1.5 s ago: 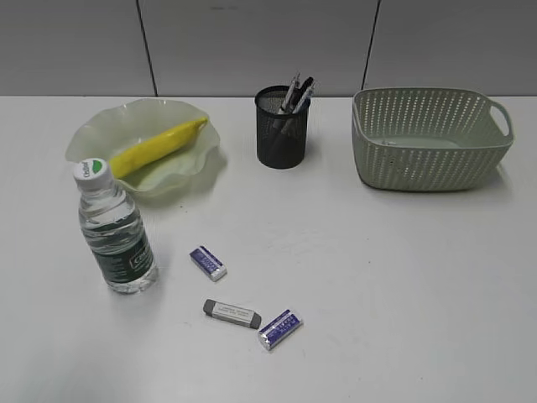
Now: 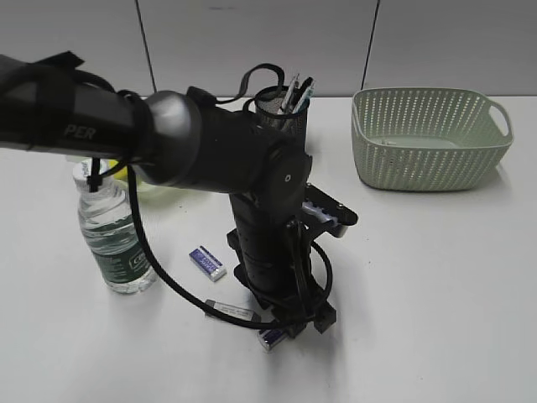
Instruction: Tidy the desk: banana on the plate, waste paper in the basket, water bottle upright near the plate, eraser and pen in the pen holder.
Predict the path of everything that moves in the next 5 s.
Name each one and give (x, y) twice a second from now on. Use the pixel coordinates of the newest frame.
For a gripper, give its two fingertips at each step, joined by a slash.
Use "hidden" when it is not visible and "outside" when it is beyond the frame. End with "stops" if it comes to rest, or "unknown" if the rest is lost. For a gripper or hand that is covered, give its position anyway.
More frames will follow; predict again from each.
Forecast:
larger blue and white eraser: (280, 329) (282, 247) (283, 165) (284, 100) hidden hidden hidden hidden hidden hidden hidden
robot's left gripper: (271, 307)/(295, 331) (310, 258)/(321, 268) (296, 45)/(308, 50) (280, 78)/(290, 81) (264, 39)/(292, 46) outside/(171, 1) outside outside stops
robot's right gripper: outside outside outside outside outside outside outside (452, 164)/outside (302, 141)/(336, 114) (207, 223)/(238, 202) (198, 268)/(225, 249)

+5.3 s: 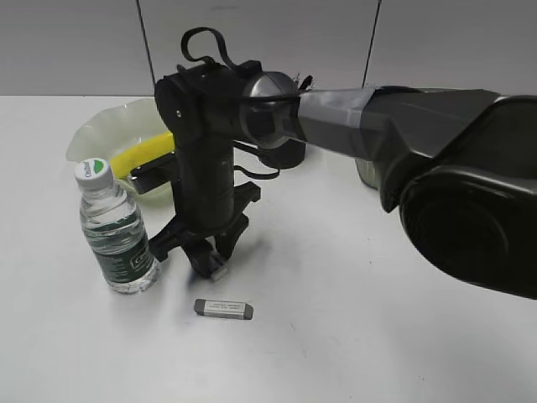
smaller blue and white eraser: (210, 264) (230, 171) (248, 100) (262, 101) (277, 113) (282, 128) stops
robot's left gripper: outside outside outside outside outside outside outside outside outside (165, 200)/(167, 242) (203, 274)/(203, 312)
robot's right gripper: (198, 271)/(221, 256) (213, 250)/(226, 242) (251, 71)/(265, 67) (269, 87)/(282, 83) (278, 86)/(314, 74) (310, 37)/(350, 25) outside outside stops

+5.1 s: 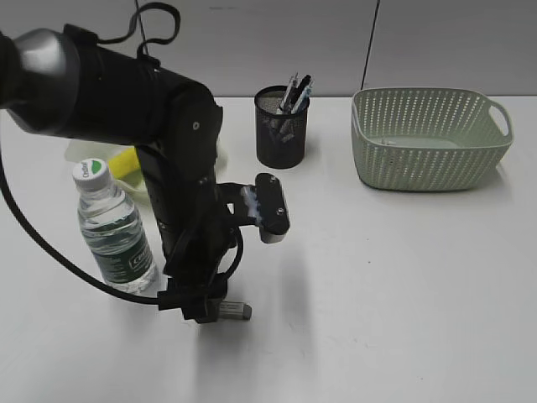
long grey eraser with white sleeve: (223, 309) (224, 307) (250, 250) hidden hidden hidden hidden (279, 123) stops
robot's left gripper: (204, 278)/(205, 316) (222, 298)/(222, 323) (229, 291)/(229, 302) (292, 63)/(298, 72) (274, 40)/(283, 43) (271, 79)/(293, 86) (274, 11)/(305, 21) outside outside stops

